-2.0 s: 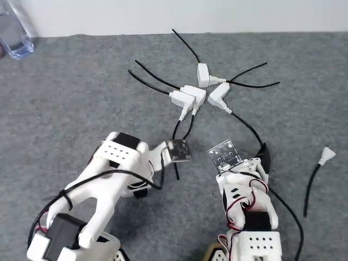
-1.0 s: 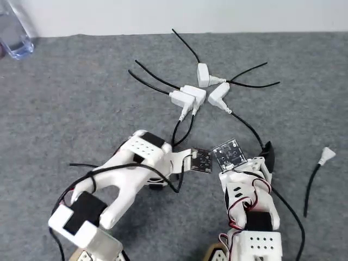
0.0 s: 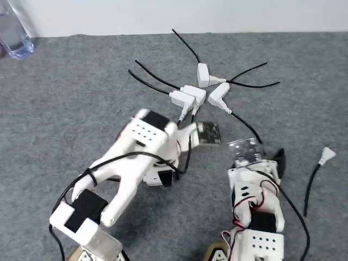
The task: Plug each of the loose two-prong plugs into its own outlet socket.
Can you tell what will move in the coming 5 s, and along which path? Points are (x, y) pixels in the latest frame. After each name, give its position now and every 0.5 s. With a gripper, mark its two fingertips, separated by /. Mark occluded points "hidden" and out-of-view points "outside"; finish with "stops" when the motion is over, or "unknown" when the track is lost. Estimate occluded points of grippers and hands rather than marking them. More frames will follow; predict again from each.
left gripper: (158, 159)/(168, 185) (152, 143)/(164, 161) (98, 145)/(116, 145) (84, 168)/(102, 165) (75, 180)/(94, 176) (80, 183)/(99, 180) stops
right gripper: (235, 162)/(282, 148) (239, 158)/(288, 150) (226, 163)/(273, 144) (252, 172)/(303, 156) (290, 177)/(345, 171) (301, 170)/(346, 177) (326, 159)/(347, 176) (319, 154)/(344, 173) (320, 154)/(340, 170) (321, 155)/(337, 167) (323, 156)/(332, 163)

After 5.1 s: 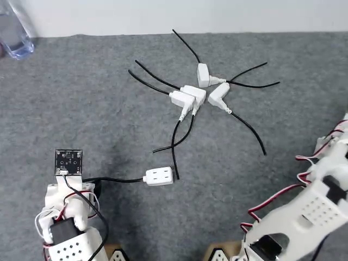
white two-prong plug with black cord: hidden hidden (312, 167) (268, 160) (238, 174) (232, 176) hidden hidden hidden hidden hidden
right gripper: (323, 156)/(331, 163) (324, 153)/(332, 159) (302, 149)/(296, 156) (250, 151)/(247, 159) (221, 165)/(220, 173) (216, 167)/(214, 176) (215, 168)/(214, 178) (216, 167)/(214, 177) stops

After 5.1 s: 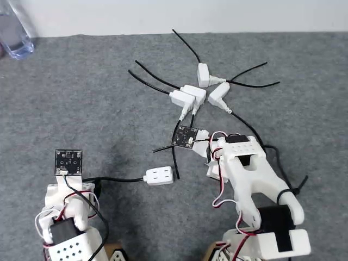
white two-prong plug with black cord: hidden (232, 174) (208, 173) (202, 170) (192, 167) (190, 161) (190, 158) (202, 154) hidden (194, 148) (190, 152)
left gripper: (82, 183)/(100, 180) (83, 183)/(102, 181) (111, 172)/(136, 172) (125, 152)/(153, 155) (134, 154)/(157, 155) (139, 150)/(162, 152) (144, 148)/(167, 150) (144, 148)/(169, 146) (142, 150)/(167, 144) (134, 149)/(159, 139) (118, 149)/(141, 135)
right gripper: (218, 166)/(215, 175) (216, 164)/(214, 173) (192, 166)/(189, 175) (186, 163)/(184, 172) (176, 161)/(173, 170) (174, 154)/(172, 163) (174, 151)/(171, 160) (178, 147)/(175, 158) (179, 144)/(176, 158) (191, 141)/(186, 156) (210, 140)/(205, 156)

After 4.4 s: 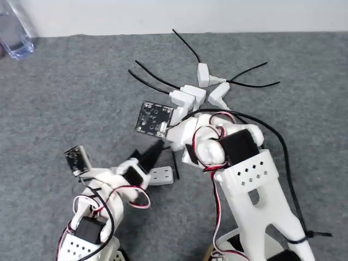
white two-prong plug with black cord: (195, 147) (191, 151) (187, 156) stops
left gripper: (137, 150)/(163, 140) (121, 149)/(145, 136) (106, 149)/(127, 132) (99, 148)/(120, 130) (99, 148)/(120, 130) (99, 148)/(120, 130) (99, 148)/(120, 130) (99, 148)/(120, 130) (98, 148)/(118, 129) (96, 148)/(116, 128) (94, 148)/(114, 128)
right gripper: (188, 141)/(183, 157) (206, 140)/(201, 156) (225, 139)/(220, 155) (241, 139)/(235, 154) (218, 144)/(215, 160) (188, 148)/(190, 164) (176, 149)/(179, 165) (173, 150)/(176, 164) (173, 151)/(175, 163) stops

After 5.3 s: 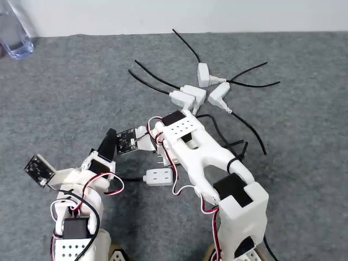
white two-prong plug with black cord: (186, 157) (199, 146) (204, 142) (181, 147) (152, 158) (145, 156) (145, 156) (146, 152) (157, 146) (184, 146) (223, 155)
joined white plug and socket: (182, 102) (185, 95) (187, 91) stops
joined white plug and socket: (194, 96) (196, 88) (198, 84) stops
left gripper: (93, 148)/(113, 128) (95, 148)/(115, 129) (95, 148)/(115, 129) (96, 148)/(116, 129) (99, 148)/(120, 130) (98, 148)/(119, 129) (98, 148)/(119, 129) (99, 148)/(120, 130) (99, 148)/(120, 130) (89, 148)/(108, 128) (86, 148)/(105, 127)
right gripper: (170, 154)/(172, 163) (183, 142)/(184, 151) (188, 137)/(189, 146) (164, 140)/(165, 149) (136, 152)/(135, 161) (128, 150)/(128, 159) (128, 150)/(128, 159) (128, 149)/(128, 157) (140, 143)/(139, 151) (167, 141)/(166, 149) (207, 149)/(205, 157)

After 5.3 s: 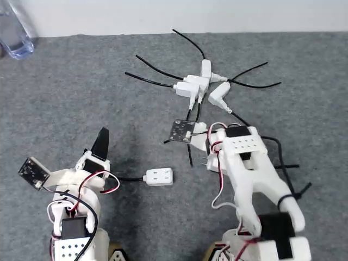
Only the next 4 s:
white two-prong plug with black cord: (231, 165) (232, 169) (232, 168) (231, 168) (224, 167) (208, 166) (191, 164) (186, 153) (184, 151)
left gripper: (86, 148)/(105, 127) (86, 148)/(105, 127) (86, 148)/(105, 127) (86, 148)/(105, 127) (89, 148)/(109, 127) (97, 147)/(118, 128) (105, 145)/(127, 128) (130, 151)/(157, 139) (134, 153)/(162, 142)
right gripper: (215, 158)/(214, 167) (217, 160)/(215, 169) (217, 160)/(214, 168) (217, 159)/(214, 167) (210, 158)/(207, 166) (193, 157)/(191, 165) (177, 156)/(174, 164) (171, 144)/(168, 152) (169, 141)/(165, 150)

